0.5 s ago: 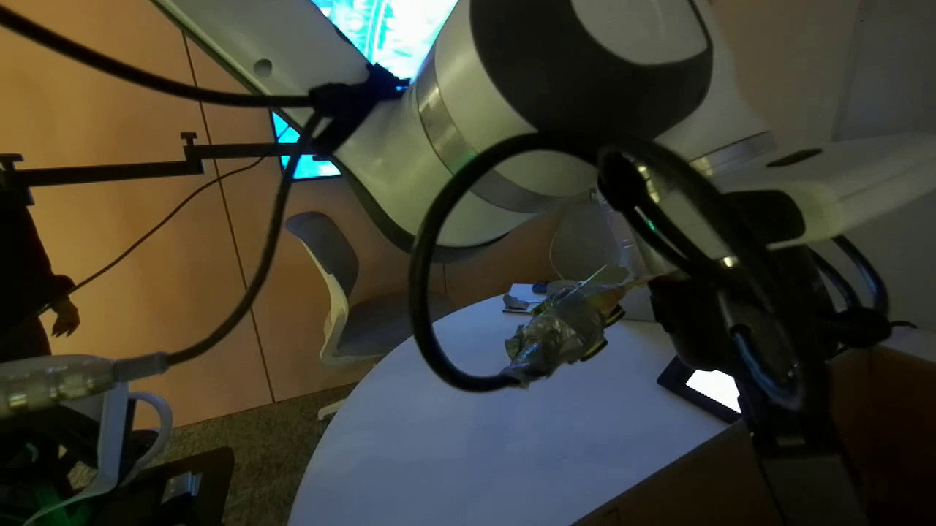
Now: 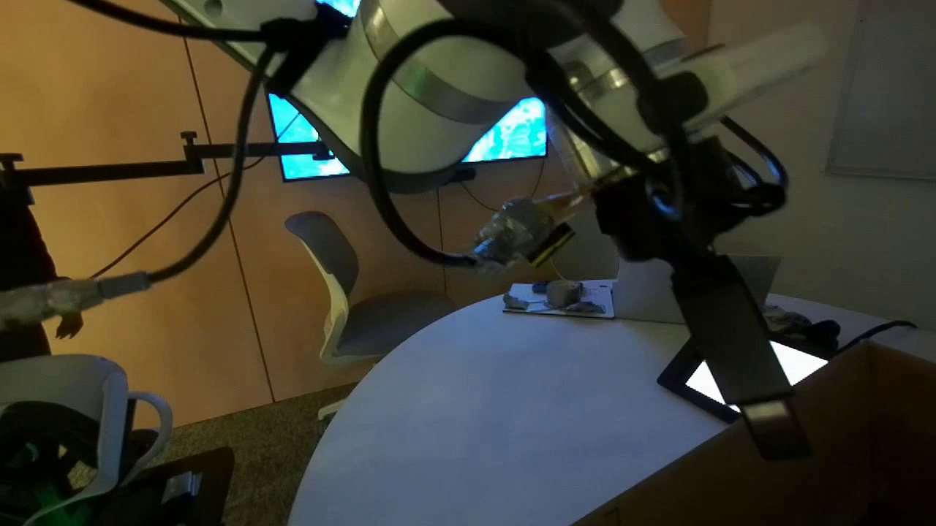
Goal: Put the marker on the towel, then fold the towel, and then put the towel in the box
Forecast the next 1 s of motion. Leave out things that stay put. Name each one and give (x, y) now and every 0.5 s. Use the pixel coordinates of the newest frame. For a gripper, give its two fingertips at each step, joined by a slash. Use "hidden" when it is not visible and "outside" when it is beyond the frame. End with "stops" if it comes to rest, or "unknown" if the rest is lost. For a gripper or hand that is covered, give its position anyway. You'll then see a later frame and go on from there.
gripper: (797, 458)/(757, 379) (555, 275)/(553, 244) (333, 147)/(374, 139)

